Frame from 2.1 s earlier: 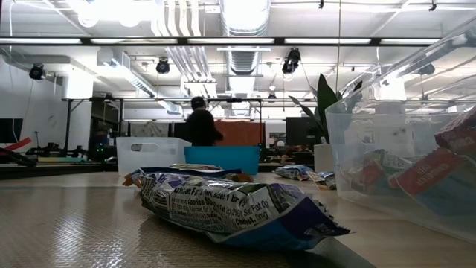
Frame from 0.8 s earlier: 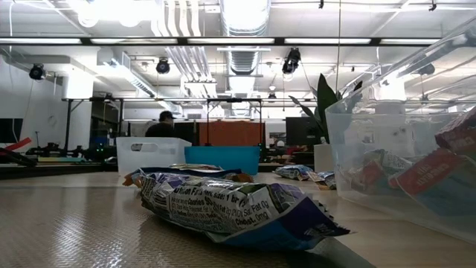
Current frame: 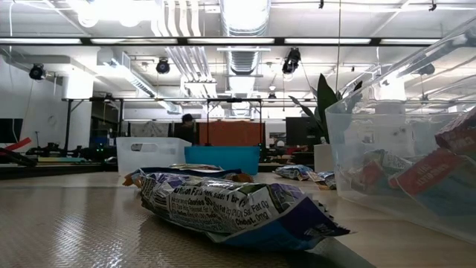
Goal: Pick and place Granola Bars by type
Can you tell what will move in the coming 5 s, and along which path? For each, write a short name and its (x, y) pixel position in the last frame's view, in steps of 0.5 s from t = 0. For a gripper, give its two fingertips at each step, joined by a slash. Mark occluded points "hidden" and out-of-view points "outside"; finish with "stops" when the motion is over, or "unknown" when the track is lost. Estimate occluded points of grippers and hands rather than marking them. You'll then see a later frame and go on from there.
blue and red granola bar: hidden (411, 26) (420, 70) (440, 113) (431, 130) (425, 133) stops
robot's right gripper: outside (407, 23)/(406, 24) (430, 89)/(430, 89) outside outside (441, 45)/(400, 59) outside/(301, 12) outside/(299, 21) outside/(291, 24) (248, 21)/(284, 39) (267, 48)/(304, 54)

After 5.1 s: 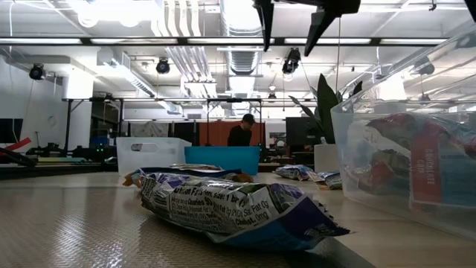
robot's right gripper: (270, 50)/(306, 55) (310, 63)/(342, 63) (361, 91)/(394, 85) (360, 117)/(390, 113) (359, 136)/(387, 132) (365, 146)/(394, 143) (365, 157)/(394, 155) (365, 166)/(395, 166) (366, 167)/(389, 168) (373, 168)/(386, 169) (381, 170)/(383, 170)

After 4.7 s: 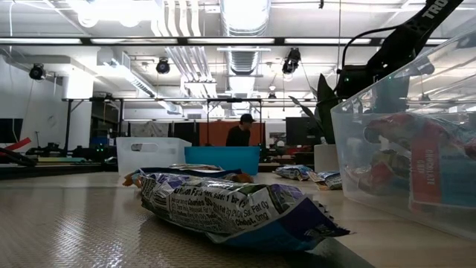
robot's right gripper: (375, 168)/(384, 169) (383, 171)/(384, 171) (374, 137)/(374, 137) (375, 123)/(375, 123) (374, 123)/(374, 123) (373, 123)/(375, 123) (354, 121)/(349, 120) (362, 125)/(351, 122) (377, 147)/(361, 142) (373, 169)/(356, 163) (349, 165)/(336, 161)

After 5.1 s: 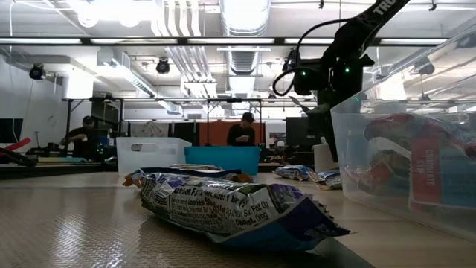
silver wrapped granola bar: (351, 174) (351, 174) (351, 174) (346, 164) (333, 134) (320, 89) (312, 71) (296, 56) hidden hidden hidden
robot's right gripper: (349, 165)/(336, 162) (351, 169)/(341, 167) (344, 168)/(344, 168) (340, 159)/(340, 159) (330, 122)/(330, 122) (310, 67)/(310, 67) (310, 61)/(310, 61) (291, 28)/(291, 28) outside outside outside

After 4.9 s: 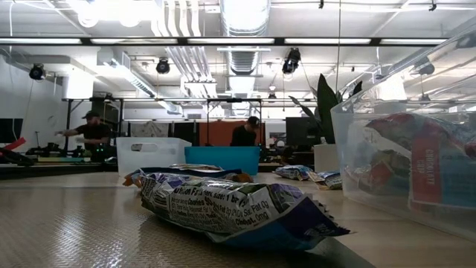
silver wrapped granola bar: hidden hidden hidden hidden hidden hidden (199, 1) (173, 16) (162, 63) (149, 113) (154, 131)
robot's left gripper: outside outside outside outside outside outside outside (176, 21)/(176, 21) (162, 69)/(162, 69) (147, 116)/(147, 116) (151, 139)/(151, 139)
robot's right gripper: outside outside outside outside outside outside outside outside (306, 22)/(302, 29) (302, 30)/(299, 36) (299, 27)/(297, 34)

